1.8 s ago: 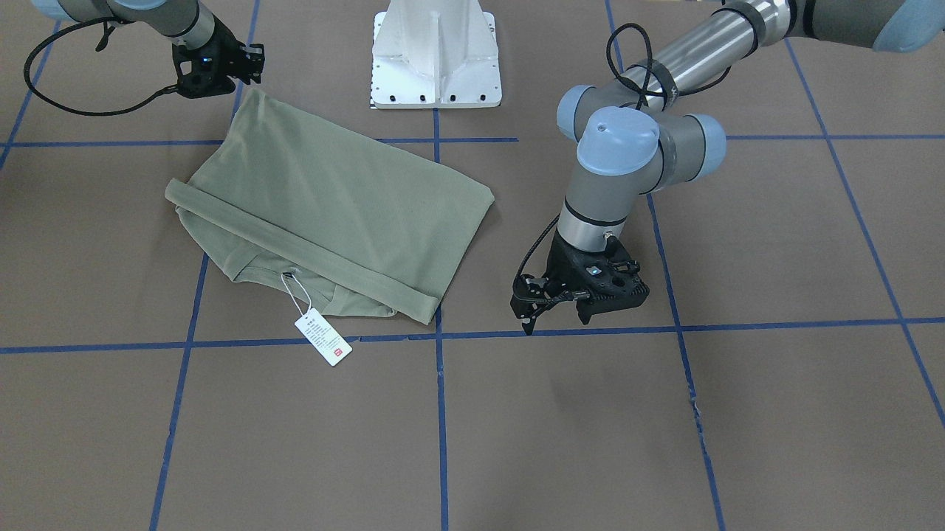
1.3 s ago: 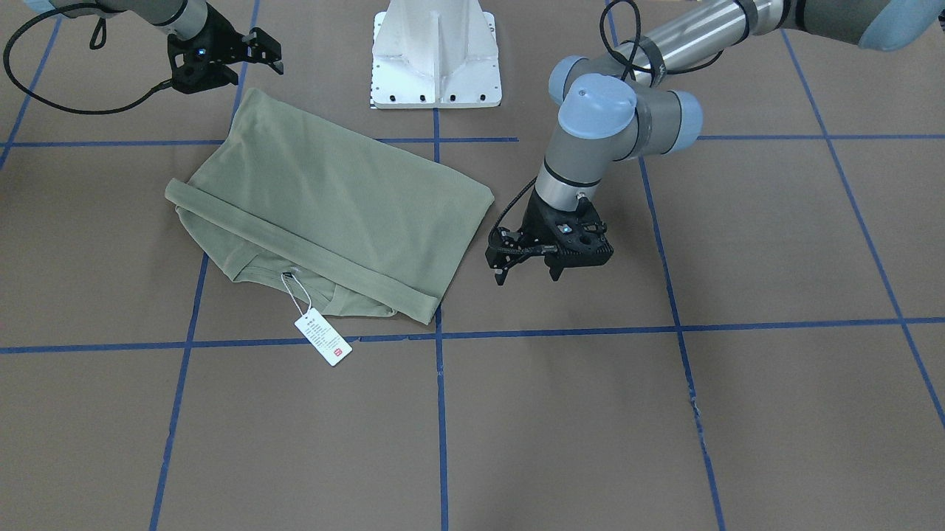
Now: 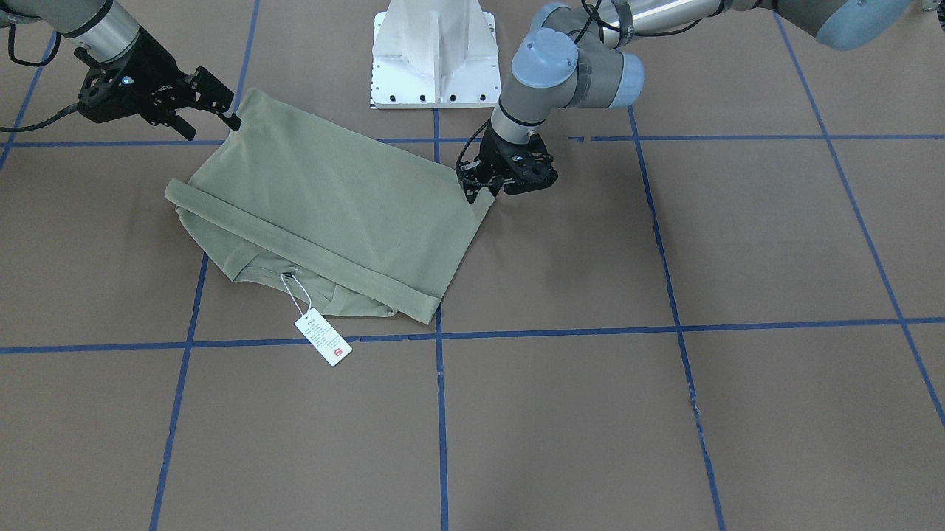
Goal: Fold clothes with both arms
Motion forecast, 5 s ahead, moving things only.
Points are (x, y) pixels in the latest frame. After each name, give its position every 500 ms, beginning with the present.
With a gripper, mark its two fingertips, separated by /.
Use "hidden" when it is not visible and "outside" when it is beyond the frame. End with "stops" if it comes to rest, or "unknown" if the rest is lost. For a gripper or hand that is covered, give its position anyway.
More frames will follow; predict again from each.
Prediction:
olive green shirt with tag: (331, 217) (348, 229) (366, 241) (381, 262) (393, 290) (406, 319) stops
robot's left gripper: (491, 195)/(467, 200) (481, 201)/(478, 201) (515, 249)/(511, 250) (526, 330)/(522, 331) (520, 406)/(516, 407) (510, 439)/(506, 439) (502, 444)/(497, 444) (529, 450)/(487, 448) (557, 452)/(497, 446) (586, 368)/(527, 356) (614, 238)/(553, 214)
robot's right gripper: (238, 129)/(196, 138) (235, 132)/(193, 140) (232, 135)/(190, 143) (234, 138)/(192, 147) (235, 139)/(193, 147) (236, 140)/(194, 148) (243, 144)/(201, 152) (251, 147)/(209, 157) (264, 166)/(220, 171) (308, 207)/(255, 211) (342, 267)/(287, 275)

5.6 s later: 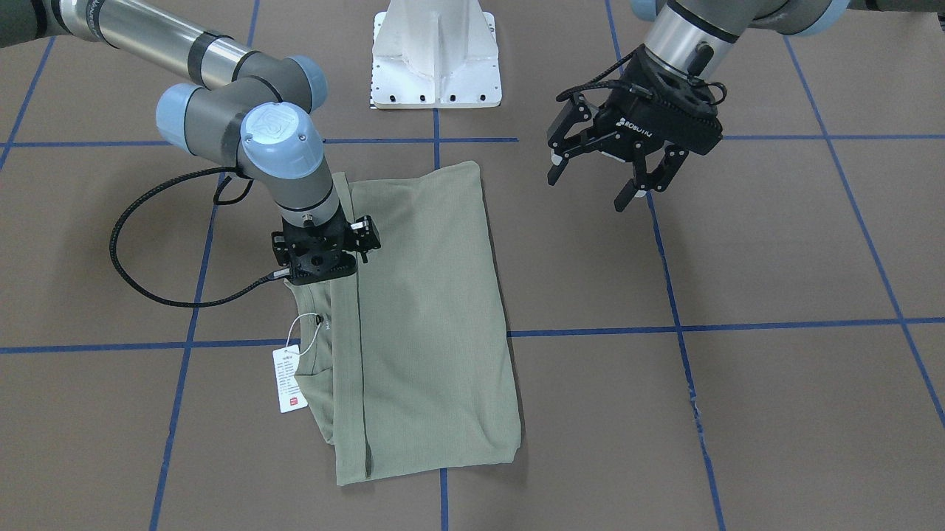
robot's left gripper: (614, 208)/(552, 183) (615, 209)/(554, 185) (613, 208)/(551, 183) (608, 206)/(547, 182) (602, 205)/(542, 180) (589, 202)/(530, 178) (584, 200)/(526, 177) (585, 204)/(527, 180) stops
robot's right gripper: (362, 261)/(310, 271) (370, 202)/(320, 212) (363, 188)/(314, 197) (352, 189)/(304, 197) (343, 195)/(294, 203) (319, 205)/(269, 212) (279, 209)/(227, 216) (302, 219)/(249, 228) (338, 234)/(286, 245) (344, 253)/(294, 266) (333, 268)/(282, 280)

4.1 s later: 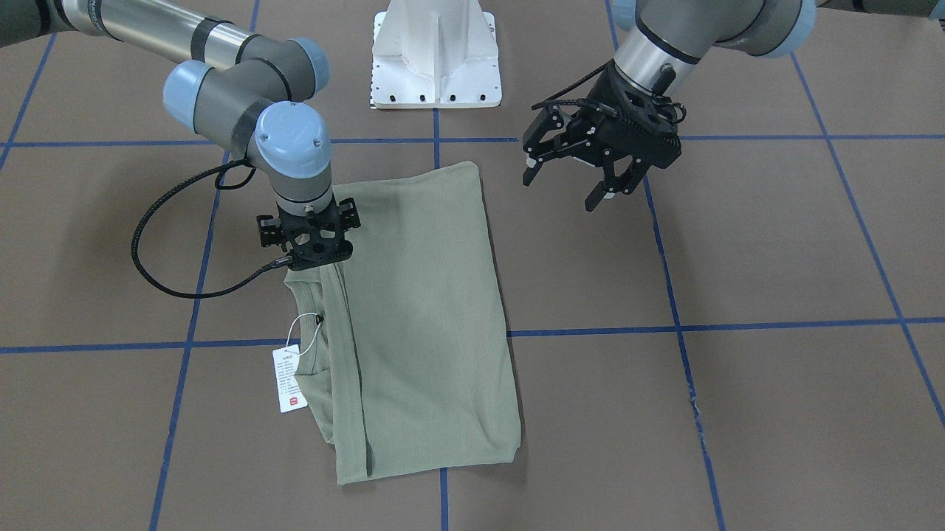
robot's left gripper: (584, 208)/(527, 183) (584, 209)/(527, 185) (585, 209)/(528, 186) (584, 212)/(527, 188) (579, 218)/(523, 194) (580, 219)/(524, 195) (583, 221)/(526, 197) stops
robot's right gripper: (339, 235)/(287, 247) (344, 255)/(293, 268) (332, 269)/(281, 281) (318, 280)/(265, 293) (296, 290)/(241, 304) (326, 315)/(268, 330) (348, 346)/(291, 362) (355, 342)/(300, 358) (349, 341)/(295, 356) (329, 349)/(274, 364) (284, 368)/(225, 385)

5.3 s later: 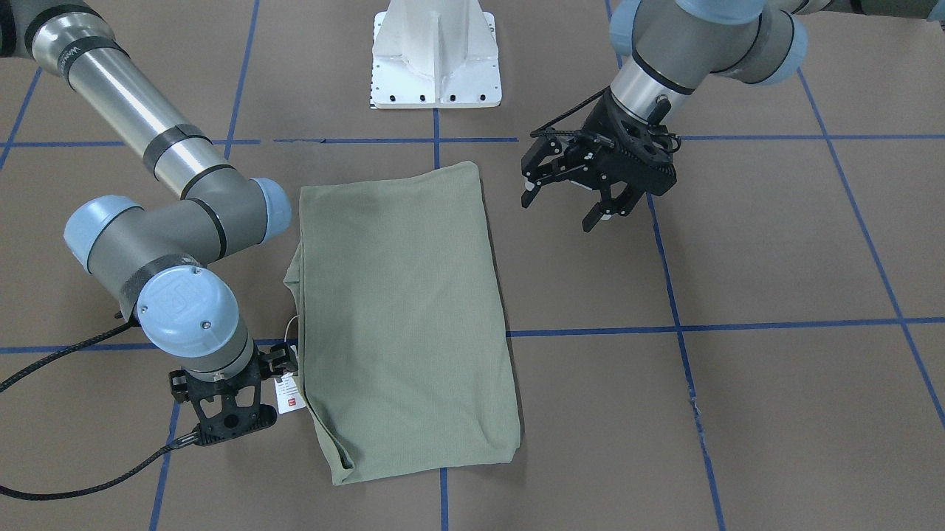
robot's left gripper: (582, 228)/(526, 205) (585, 236)/(529, 214) (585, 238)/(530, 216) (588, 240)/(532, 217) (589, 244)/(534, 222) (581, 244)/(529, 224) (526, 200)/(480, 192) (486, 162)/(446, 167) (479, 156)/(442, 167) (481, 171)/(447, 183) (473, 181)/(443, 191)
robot's right gripper: (276, 376)/(215, 393) (307, 392)/(243, 411) (337, 415)/(276, 435) (350, 427)/(290, 445) (310, 455)/(246, 472) (298, 440)/(233, 456) (285, 329)/(222, 344) (264, 266)/(205, 277) stops

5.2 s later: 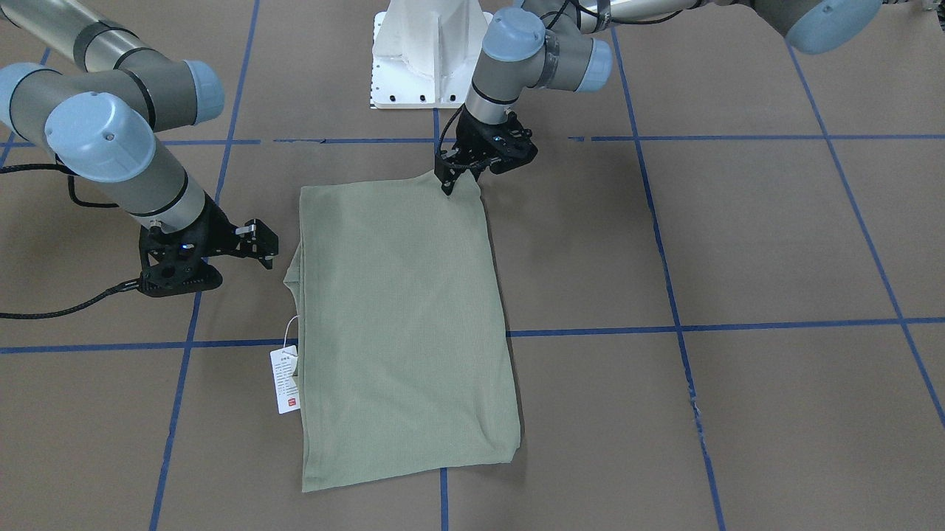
olive green shirt with tag: (402, 329) (404, 325) (406, 321) (407, 320) (407, 319) (407, 318) (407, 317) (406, 316) (409, 296) (413, 268) (417, 240)
robot's left gripper: (472, 182)/(443, 192) (463, 189)/(457, 191) (460, 174)/(455, 175) (456, 168)/(451, 170) (455, 169)/(450, 170) (455, 170)/(451, 171) (455, 170)/(451, 171) (455, 170)/(450, 171) (456, 160)/(451, 161) (467, 110)/(462, 110) (473, 90)/(468, 91)
robot's right gripper: (269, 264)/(211, 273) (274, 263)/(216, 271) (321, 242)/(270, 242) (345, 207)/(304, 195) (348, 196)/(310, 180) (345, 195)/(307, 178) (338, 194)/(317, 184) (338, 190)/(335, 189) (343, 185)/(340, 184) (338, 130)/(335, 129) (343, 104)/(340, 104)

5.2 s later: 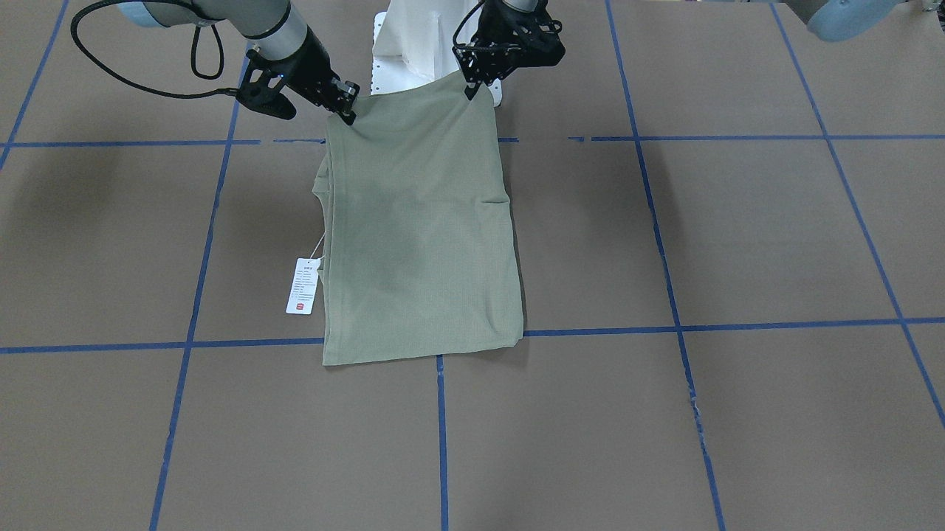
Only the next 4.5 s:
olive green shirt with tag: (418, 230) (419, 256) (421, 282) (419, 288) (418, 293) stops
robot's left gripper: (475, 99)/(469, 100) (482, 169)/(477, 169) (488, 228)/(482, 228) (516, 303)/(506, 306) (580, 329)/(531, 339) (654, 320)/(600, 324) (828, 292)/(765, 286) outside/(921, 232) outside outside
robot's right gripper: (352, 122)/(348, 121) (353, 192)/(350, 191) (363, 248)/(360, 247) (359, 314)/(350, 309) (359, 360)/(324, 333) (305, 355)/(263, 329) (88, 333)/(37, 324) outside outside outside

